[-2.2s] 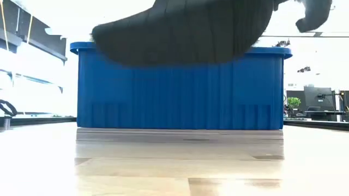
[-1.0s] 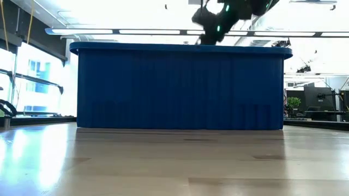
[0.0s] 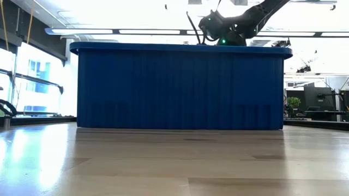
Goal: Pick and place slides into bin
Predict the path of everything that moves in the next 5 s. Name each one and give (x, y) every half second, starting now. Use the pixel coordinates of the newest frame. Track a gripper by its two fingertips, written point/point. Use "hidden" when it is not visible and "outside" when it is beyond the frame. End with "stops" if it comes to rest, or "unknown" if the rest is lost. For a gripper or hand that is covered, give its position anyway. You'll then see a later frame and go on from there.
robot's right gripper: (202, 82)/(205, 76) (201, 83)/(205, 76) (199, 71)/(203, 64) (193, 15)/(200, 11) outside outside/(209, 0) outside/(211, 3) outside/(211, 3) outside/(211, 1) stops

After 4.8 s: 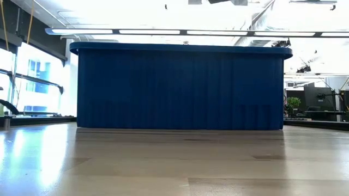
black slide sandal: hidden hidden hidden hidden hidden hidden hidden (22, 93) (158, 8) hidden (168, 33)
robot's left gripper: outside outside outside outside outside outside outside outside outside outside (172, 3)/(172, 3)
robot's right gripper: outside/(210, 1) outside/(210, 1) outside outside outside/(213, 2) outside/(213, 3) outside/(213, 3) outside/(213, 3) (237, 25)/(233, 31) (257, 28)/(250, 35) (272, 20)/(263, 28)

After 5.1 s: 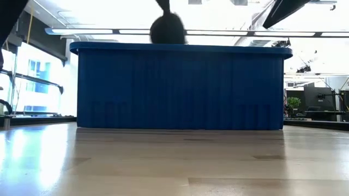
robot's left gripper: (170, 14)/(170, 14) (157, 51)/(157, 51) (172, 68)/(174, 69) (178, 65)/(183, 66) (196, 44)/(200, 45) (205, 20)/(209, 20) (204, 21)/(207, 22) stops
robot's right gripper: (273, 20)/(265, 28) (276, 18)/(268, 26) (278, 20)/(269, 27) (301, 17)/(291, 28) outside outside outside outside outside outside outside

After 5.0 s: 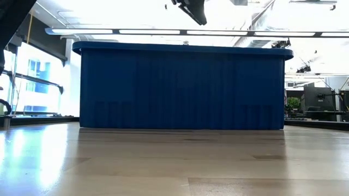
black slide sandal: hidden (308, 19) (264, 11) (211, 9) (208, 19) hidden hidden hidden hidden hidden hidden
robot's left gripper: (202, 22)/(205, 23) (207, 8)/(208, 10) outside outside outside outside outside outside outside outside outside
robot's right gripper: outside outside outside outside (222, 44)/(222, 44) (218, 80)/(220, 79) (209, 85)/(213, 85) (197, 50)/(201, 52) (217, 32)/(219, 37) outside outside

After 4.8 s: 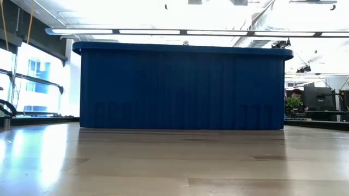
robot's left gripper: outside outside outside outside (90, 5)/(79, 1) outside outside (75, 16)/(64, 11) (69, 24)/(56, 21) stops
robot's right gripper: outside outside outside outside (324, 3)/(304, 18) outside/(308, 15) (326, 4)/(305, 20) (317, 17)/(300, 29) (318, 26)/(300, 38) stops

